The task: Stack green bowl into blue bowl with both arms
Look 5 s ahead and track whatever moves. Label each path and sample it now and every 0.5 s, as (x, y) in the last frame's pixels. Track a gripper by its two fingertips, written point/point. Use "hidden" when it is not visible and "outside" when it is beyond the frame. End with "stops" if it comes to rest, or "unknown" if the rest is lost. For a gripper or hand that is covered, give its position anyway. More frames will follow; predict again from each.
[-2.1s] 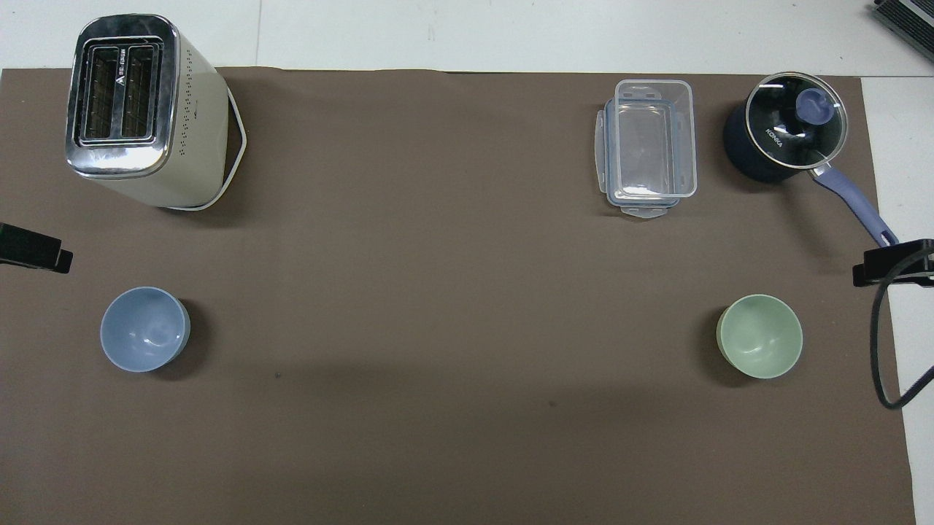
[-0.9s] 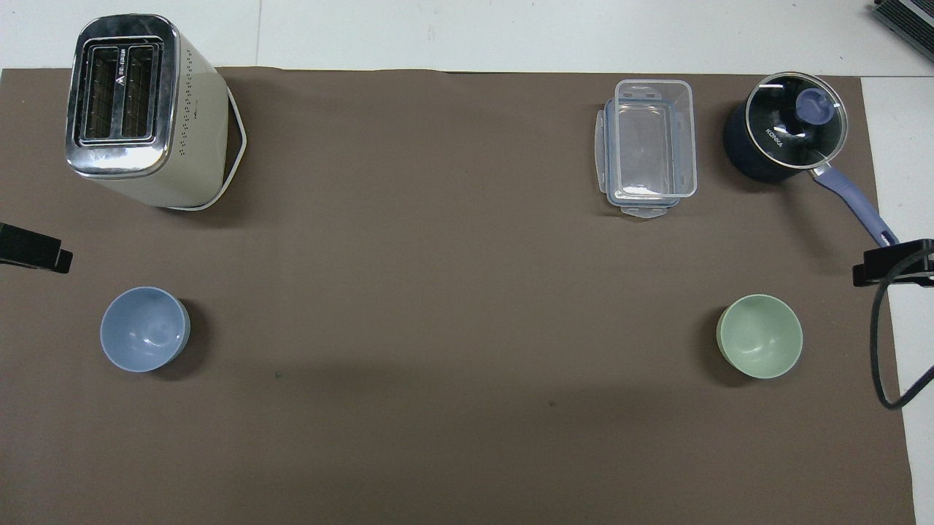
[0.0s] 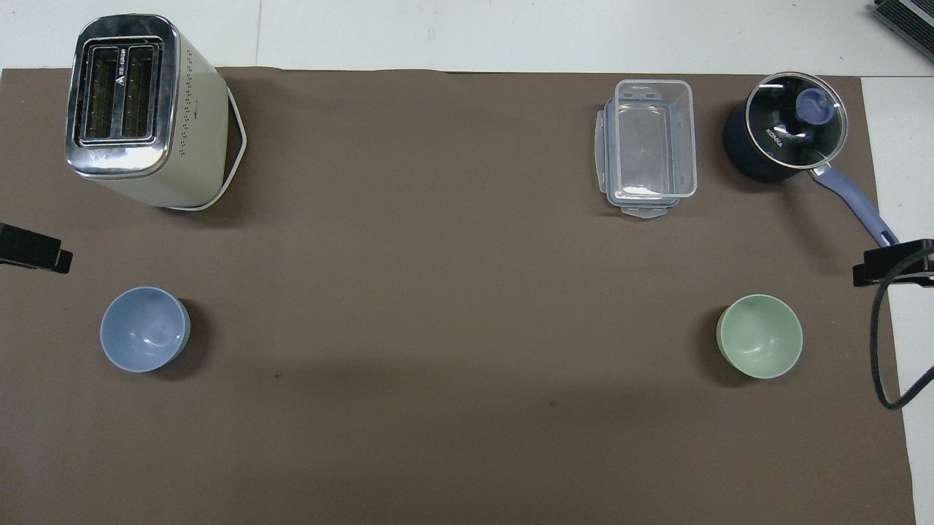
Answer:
robot's left gripper: (58, 261)/outside (58, 261)/outside (58, 261)/outside (58, 261)/outside (58, 261)/outside (59, 264)/outside (57, 266)/outside (46, 268)/outside (25, 277)/outside (20, 291)/outside (51, 313)/outside

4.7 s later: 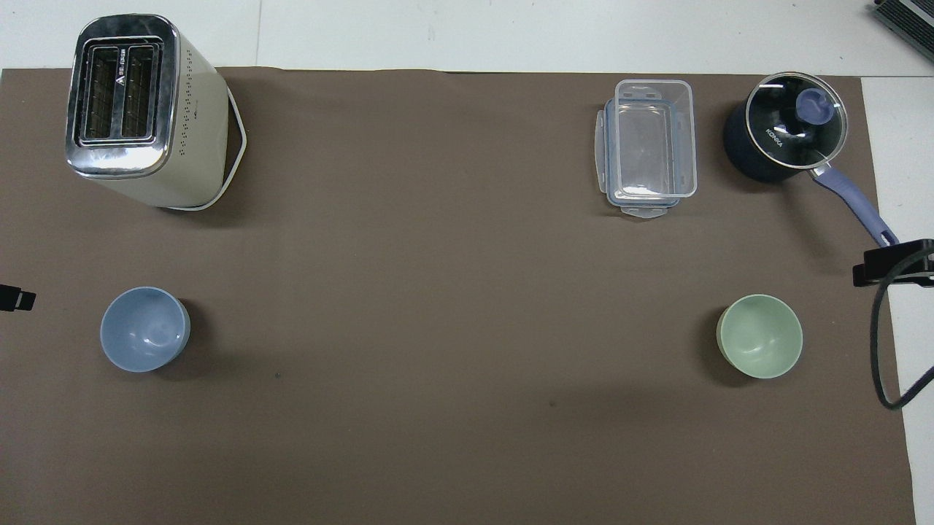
blue bowl: (144, 330) (144, 330) (144, 330) (144, 330) (145, 335) (148, 335) (197, 324) (302, 318) (415, 319) (452, 329) (454, 331)
robot's left gripper: (25, 301)/outside (74, 326)/(21, 316) (116, 344)/(70, 337) (128, 339)/(90, 336) (121, 336)/(112, 335) (118, 333)/(116, 332) (161, 317)/(159, 317) (271, 317)/(269, 317) (385, 321)/(383, 322) (421, 331)/(419, 331) (432, 326)/(401, 329)

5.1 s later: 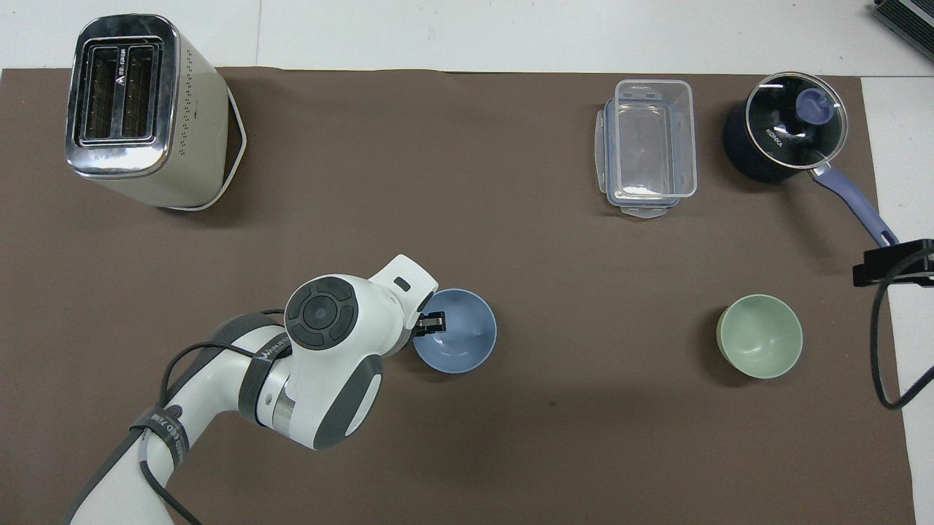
green bowl: (760, 337) (760, 337) (760, 337) (760, 337) (760, 337) (760, 337) (760, 337) (758, 326) (752, 297) (717, 270) (619, 268)
robot's left gripper: (432, 323)/(395, 327) (369, 297)/(313, 300) (249, 282)/(187, 276) (140, 250)/(65, 238) (102, 221)/(20, 209) (102, 224)/(20, 212) (112, 233)/(32, 221) (122, 246)/(45, 234) (121, 256)/(44, 244) stops
robot's right gripper: outside/(861, 275) outside/(861, 275) outside/(861, 275) (933, 273)/(850, 270) (867, 268)/(800, 273) (827, 288)/(775, 297) (812, 306)/(764, 316) (788, 309)/(776, 312) (798, 287)/(795, 288) (762, 250)/(760, 251) (657, 251)/(655, 252)

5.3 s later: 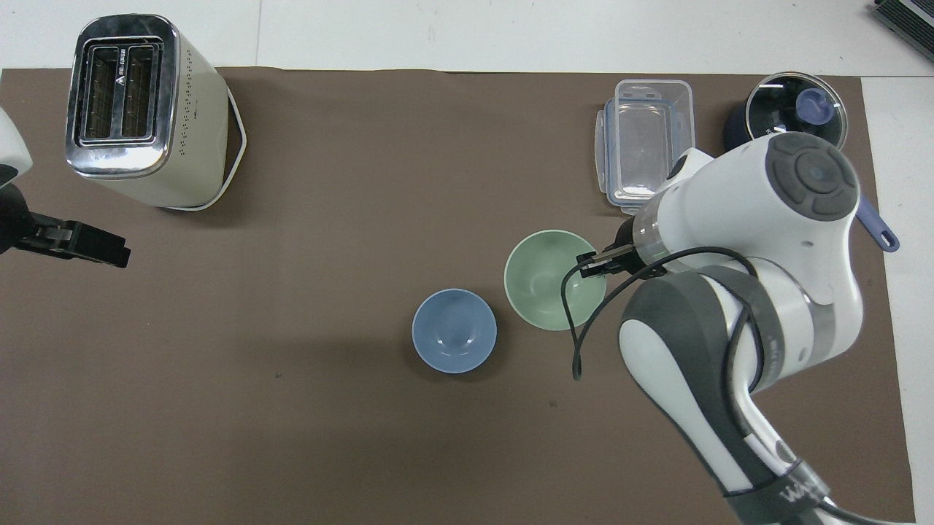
green bowl: (555, 280) (489, 308) (465, 324) (459, 324) (452, 325) stops
robot's right gripper: (597, 267)/(595, 268) (532, 295)/(529, 296) (506, 311)/(504, 311) (497, 312)/(494, 313) (490, 312)/(488, 313) (489, 313)/(487, 314) (489, 313)/(487, 314) (486, 317)/(484, 318) (488, 321)/(481, 323) (504, 303)/(479, 311) (603, 255)/(544, 266)

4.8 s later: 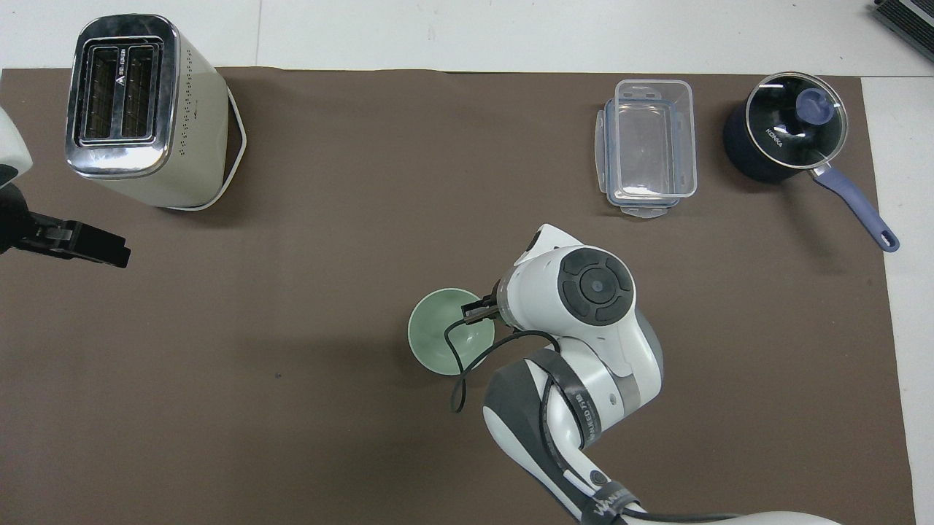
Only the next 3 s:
robot's right gripper: (547, 277)/(496, 290) (668, 236)/(603, 242) (757, 243)/(684, 241) (908, 257)/(826, 242) outside/(874, 259) outside/(879, 270) outside/(869, 269)

